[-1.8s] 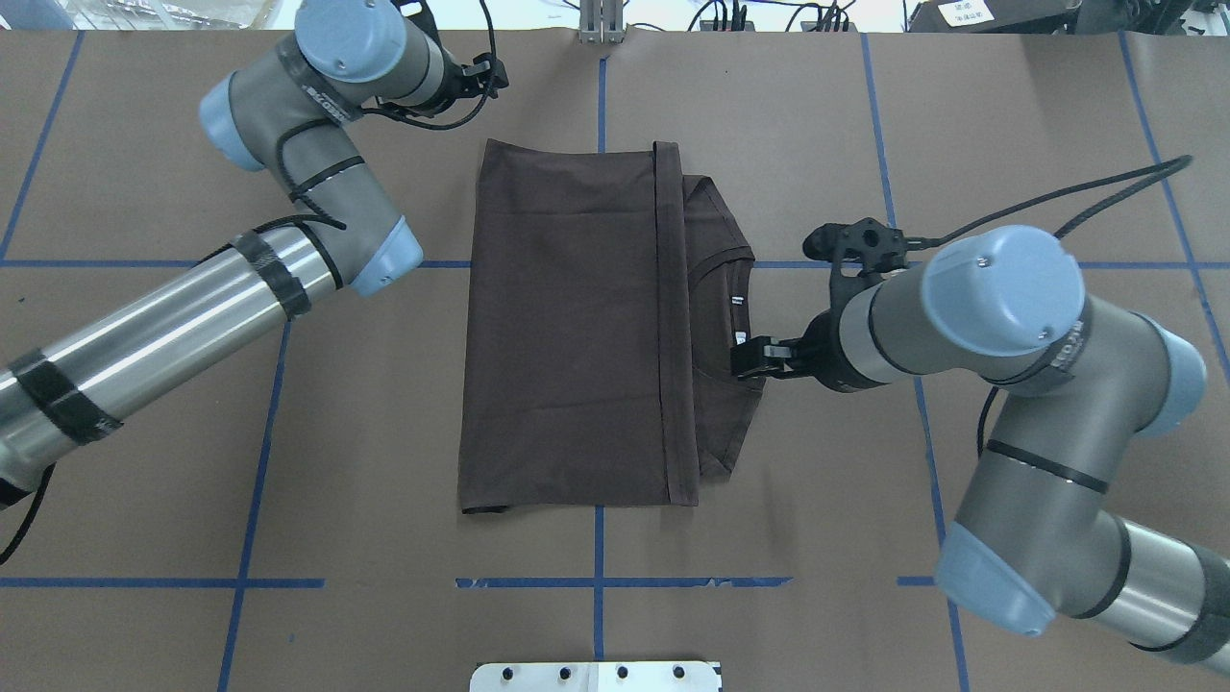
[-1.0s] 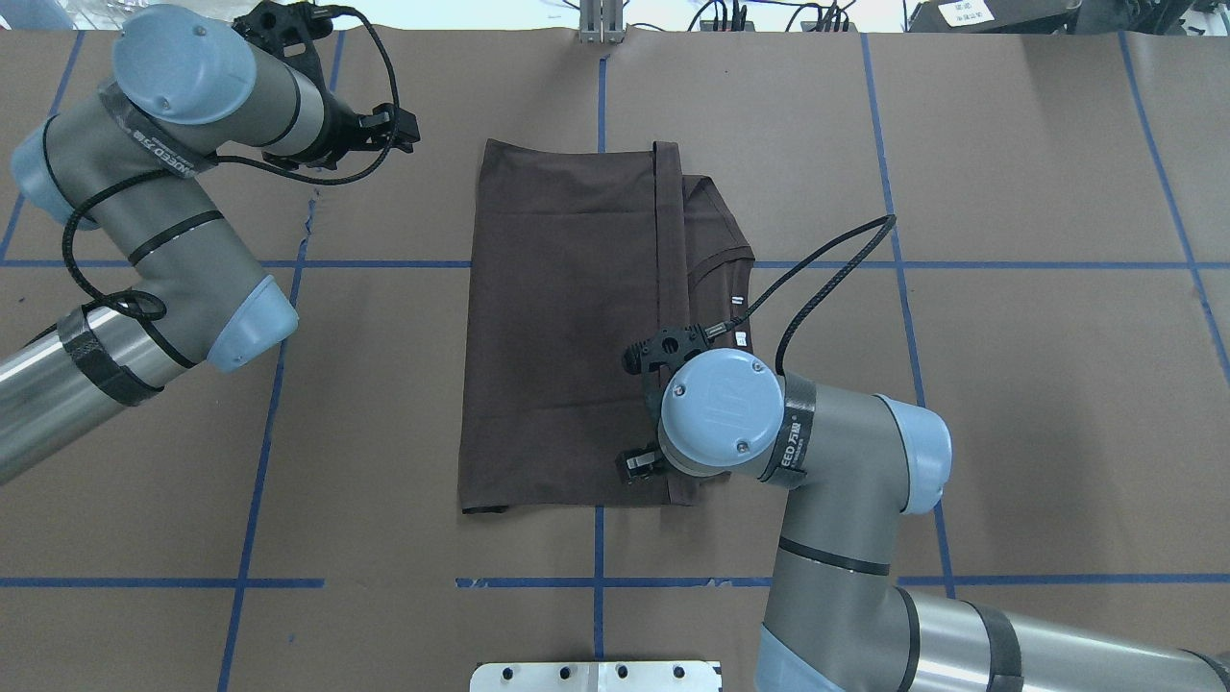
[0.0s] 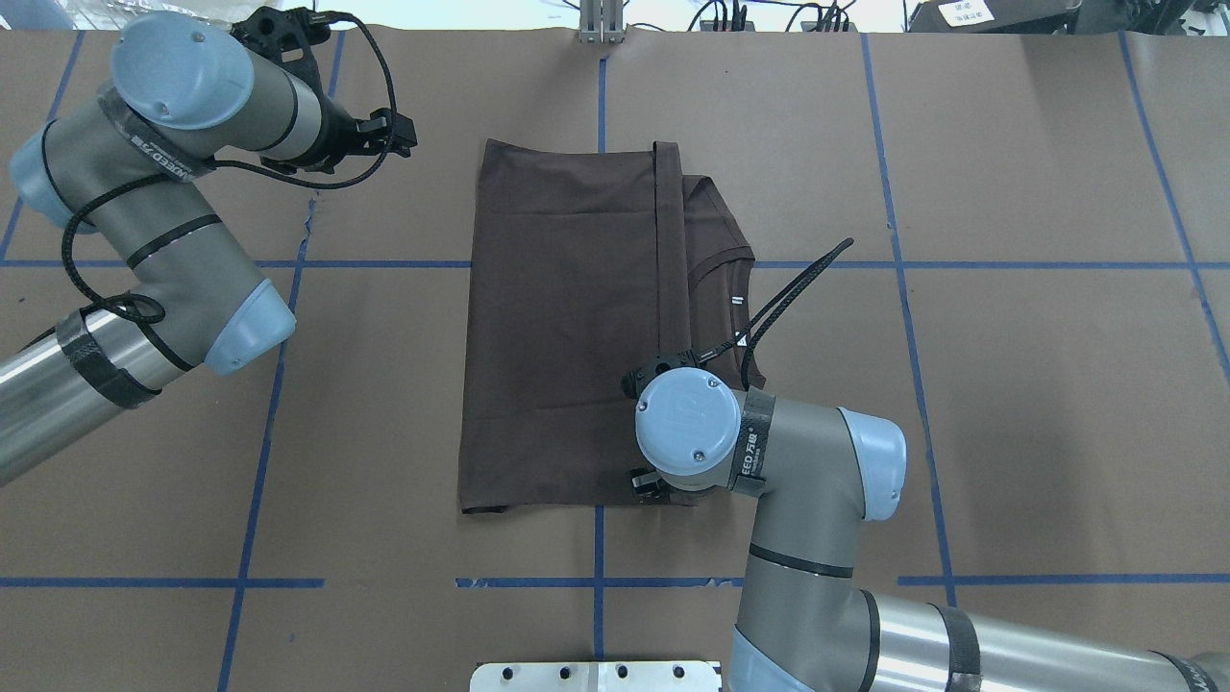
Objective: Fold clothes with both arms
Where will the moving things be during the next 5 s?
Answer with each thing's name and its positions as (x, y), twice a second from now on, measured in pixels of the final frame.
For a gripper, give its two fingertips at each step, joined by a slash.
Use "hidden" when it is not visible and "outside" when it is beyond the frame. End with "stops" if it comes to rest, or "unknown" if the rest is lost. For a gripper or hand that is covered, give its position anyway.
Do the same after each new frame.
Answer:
robot's left gripper: (333, 164)/(403, 150) (334, 164)/(404, 150) (340, 165)/(410, 150) (344, 164)/(414, 149) (347, 166)/(418, 151) (351, 184)/(421, 168) (337, 203)/(408, 186) (334, 206)/(404, 190) (335, 205)/(405, 189) (341, 215)/(411, 198) (363, 347)/(430, 308)
robot's right gripper: (663, 489)/(732, 465) (681, 478)/(749, 453) (727, 462)/(796, 436) (773, 434)/(842, 407) (717, 353)/(787, 330) (695, 323)/(765, 306) (672, 265)/(738, 252) (680, 245)/(743, 235) (724, 217)/(787, 205) (732, 191)/(798, 181) (702, 204)/(774, 200)

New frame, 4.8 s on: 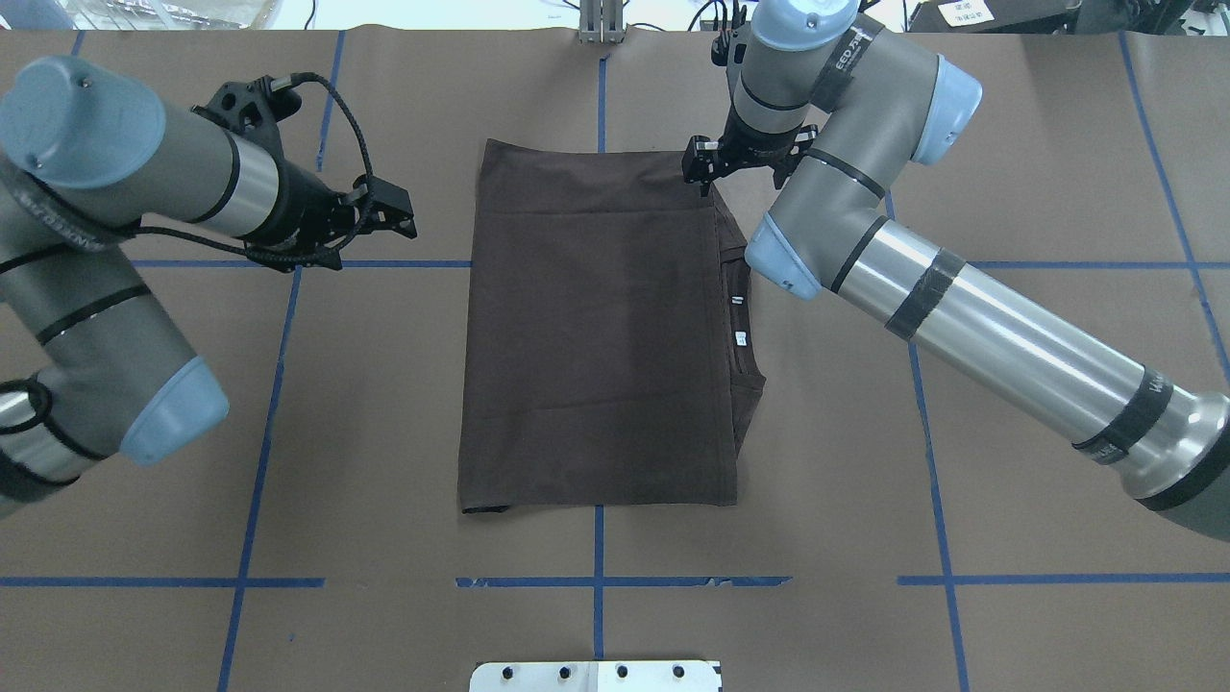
robot's left gripper: (344, 264)/(413, 235) (418, 455)/(482, 409) (449, 493)/(510, 445) (447, 501)/(508, 456) (448, 507)/(505, 465) (458, 505)/(501, 474) (465, 503)/(498, 479) (480, 491)/(481, 490) stops
robot's right gripper: (707, 192)/(775, 186) (703, 233)/(780, 236) (700, 261)/(779, 266) (698, 264)/(776, 270) (698, 265)/(776, 270) (700, 265)/(778, 270) (702, 265)/(780, 271) (704, 266)/(782, 271) (706, 279)/(785, 288) (677, 382)/(756, 397) (664, 453)/(737, 480)

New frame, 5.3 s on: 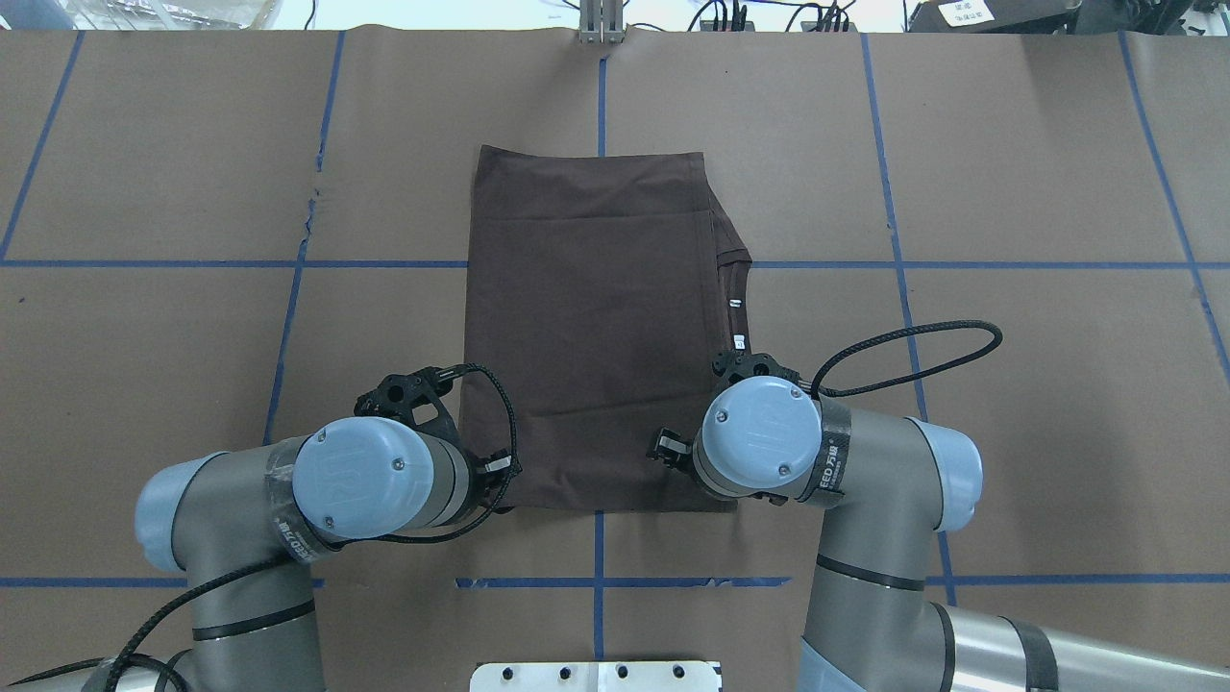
dark brown T-shirt: (602, 331) (602, 331) (602, 331) (602, 331) (603, 330) (605, 329) (602, 329) (600, 358) (600, 419) (600, 413) (609, 357)
robot's left gripper: (480, 486)/(482, 485) (480, 484)/(481, 484) (480, 484)/(481, 484) (480, 484)/(482, 483) (479, 483)/(481, 483) (478, 479)/(479, 478) (477, 478)/(478, 477) (461, 487)/(463, 486) (457, 565)/(459, 565) (460, 545)/(462, 545) (467, 400)/(468, 400)
robot's right gripper: (676, 462)/(746, 488) (684, 453)/(753, 478) (688, 453)/(757, 478) (690, 454)/(755, 478) (695, 457)/(747, 476) (702, 461)/(719, 467) (693, 454)/(697, 456) (694, 464)/(697, 465) (690, 524)/(694, 525) (689, 482)/(693, 483) (691, 361)/(694, 362)

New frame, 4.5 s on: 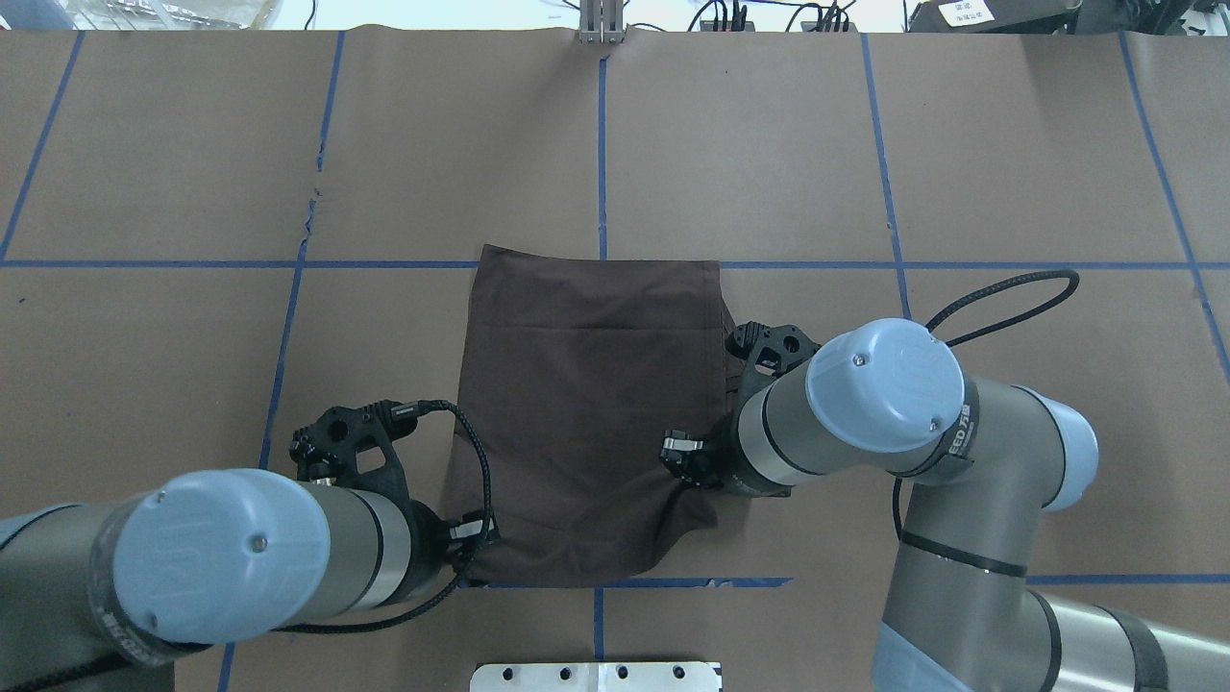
dark brown T-shirt: (600, 413) (609, 357) (605, 332) (600, 323) stops
robot's left gripper: (460, 544)/(462, 544) (467, 399)/(468, 398) (463, 234)/(465, 233) (408, 186)/(455, 172) (319, 153)/(387, 142) (50, 158)/(128, 174) outside outside outside outside outside
robot's right gripper: (689, 481)/(693, 482) (691, 360)/(694, 362) (701, 267)/(711, 272) (714, 194)/(763, 215) (812, 136)/(876, 156) (1062, 153)/(1131, 151) outside outside outside outside outside

